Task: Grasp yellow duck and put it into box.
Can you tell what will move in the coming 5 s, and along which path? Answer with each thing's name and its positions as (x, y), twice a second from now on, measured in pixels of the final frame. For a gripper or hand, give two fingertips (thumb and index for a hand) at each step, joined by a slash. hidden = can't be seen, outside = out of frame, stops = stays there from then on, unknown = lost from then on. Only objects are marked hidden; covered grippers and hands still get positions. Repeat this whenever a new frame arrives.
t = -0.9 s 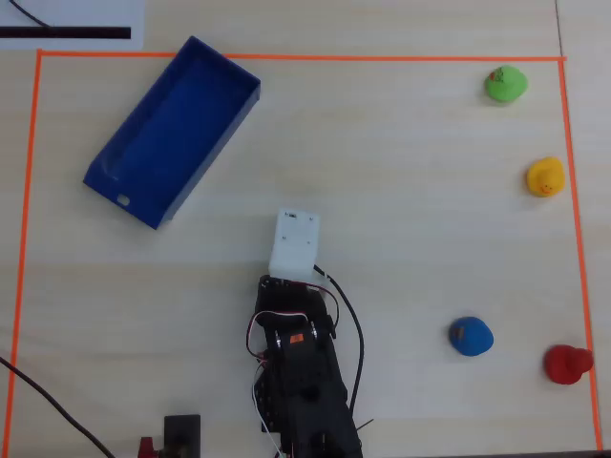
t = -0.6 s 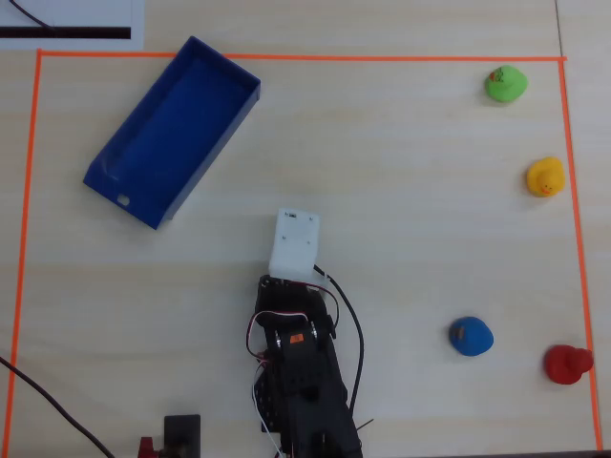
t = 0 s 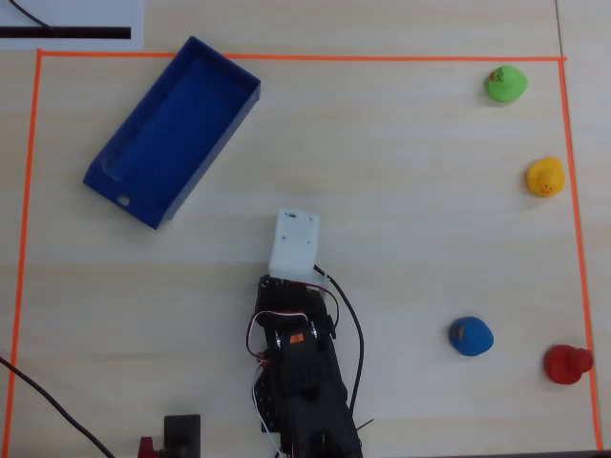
gripper: (281, 282)/(274, 281) (281, 282)/(274, 281) (281, 282)/(274, 281) (280, 283)/(280, 283) (303, 218)/(303, 218) (436, 124)/(436, 124) (487, 188)/(487, 188) (535, 209)/(530, 201) (536, 197)/(522, 178) (552, 185)/(536, 163) (570, 186)/(555, 163)

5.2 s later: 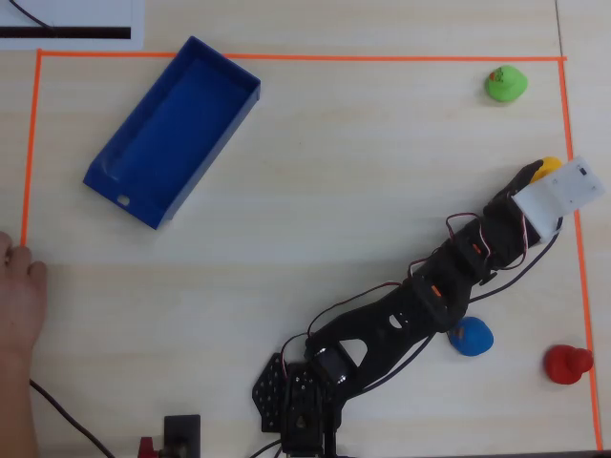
yellow duck: (549, 176) (559, 172) (474, 188) (297, 183) (162, 144) (138, 118) (157, 127) (176, 135) (195, 144) stops
human hand: (0, 281)/(2, 236) (0, 296)/(0, 248) outside outside outside outside outside outside outside outside outside
gripper: (566, 185)/(552, 165) (570, 178)/(566, 173) (479, 194)/(476, 190) (305, 186)/(299, 184) (166, 121)/(159, 121) (150, 107)/(144, 107) (205, 114)/(188, 112) (246, 82)/(241, 81) (290, 256)/(290, 256) (290, 283)/(290, 283) (291, 283)/(291, 283)

